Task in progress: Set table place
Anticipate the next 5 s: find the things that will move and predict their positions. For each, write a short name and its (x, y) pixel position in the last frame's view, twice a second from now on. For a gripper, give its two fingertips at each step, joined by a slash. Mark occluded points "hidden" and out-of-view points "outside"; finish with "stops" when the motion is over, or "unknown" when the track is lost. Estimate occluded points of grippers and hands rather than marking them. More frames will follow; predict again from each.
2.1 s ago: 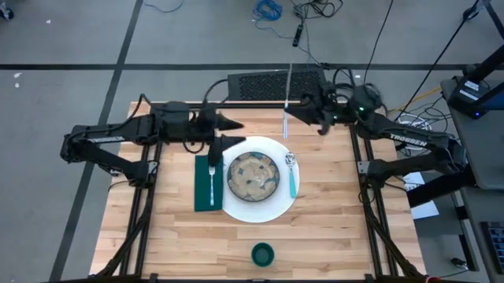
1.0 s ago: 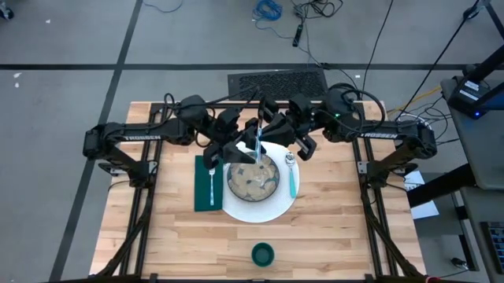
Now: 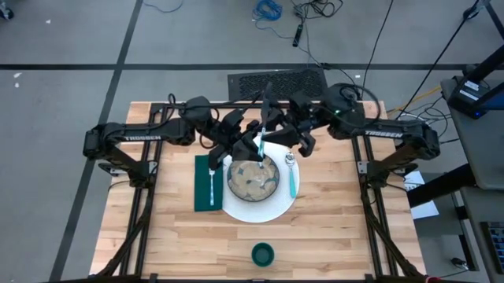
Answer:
table knife with light blue handle: (265, 126) (247, 100) (239, 100) (239, 108) (246, 111) (250, 113) (250, 113) (250, 113) (267, 125) (287, 140) (287, 169)
robot's left gripper: (263, 158)/(263, 159) (254, 127)/(254, 128) (243, 110)/(244, 110) (238, 110)/(238, 111) (241, 115)/(241, 115) (244, 118)/(245, 119) (244, 118)/(245, 119) (243, 118)/(246, 122) (229, 114)/(236, 125) (206, 114)/(214, 124) (197, 115)/(206, 125)
robot's right gripper: (261, 136)/(255, 130) (285, 107)/(285, 99) (254, 108)/(259, 101) (246, 108)/(252, 102) (246, 107)/(251, 101) (245, 110)/(250, 104) (247, 108)/(248, 107) (247, 110)/(247, 110) (263, 102)/(264, 101) (286, 141)/(286, 141) (285, 175)/(286, 175)

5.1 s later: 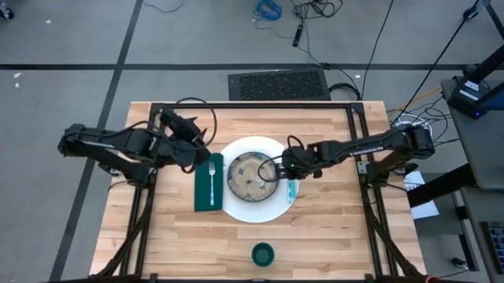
robot's left gripper: (198, 117)/(206, 127) (199, 121)/(207, 130) (199, 121)/(207, 130) (199, 121)/(207, 130) (199, 121)/(207, 130) (199, 121)/(207, 130) (199, 121)/(207, 130) (202, 125)/(209, 135) (205, 131)/(211, 142) (205, 133)/(211, 144) (204, 134)/(209, 145)
robot's right gripper: (286, 177)/(287, 177) (285, 178)/(285, 178) (281, 179)/(281, 179) (281, 179)/(282, 179) (281, 178)/(283, 178) (280, 178)/(284, 178) (286, 172)/(288, 172) (284, 166)/(284, 166) (279, 195)/(279, 195) (267, 242)/(269, 236) (267, 251)/(273, 241)

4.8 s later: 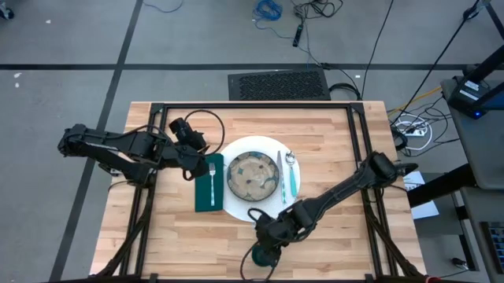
dark green cup: (262, 255) (268, 244) (273, 218) (274, 161) (273, 139) (270, 139) (269, 137) (271, 137) (272, 137) hidden (272, 137)
robot's left gripper: (204, 134)/(209, 145) (203, 134)/(208, 145) (204, 134)/(209, 145) (205, 134)/(211, 145) (204, 133)/(210, 144) (204, 133)/(210, 143) (204, 133)/(210, 143) (204, 134)/(210, 144) (204, 134)/(209, 145) (212, 135)/(217, 146) (197, 141)/(198, 152)
robot's right gripper: (267, 253)/(272, 242) (271, 250)/(272, 248) (284, 208)/(284, 208) (282, 141)/(282, 141) (276, 136)/(276, 136) (277, 137)/(277, 137) (276, 135)/(277, 134) (278, 134)/(281, 131) (276, 125)/(279, 120) (262, 118)/(267, 114) (248, 156)/(250, 150)

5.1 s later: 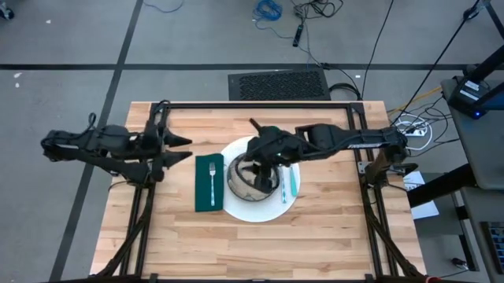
robot's left gripper: (195, 143)/(195, 154) (190, 135)/(191, 147) (196, 138)/(198, 151) (201, 152)/(201, 164) (198, 156)/(197, 167) (201, 164)/(200, 174) (203, 169)/(202, 180) (200, 169)/(198, 180) stops
robot's right gripper: (244, 165)/(245, 159) (283, 164)/(283, 158) (308, 168)/(308, 163) (314, 173)/(312, 168) (320, 177)/(319, 171) (323, 186)/(320, 180) (318, 178)/(316, 172) stops

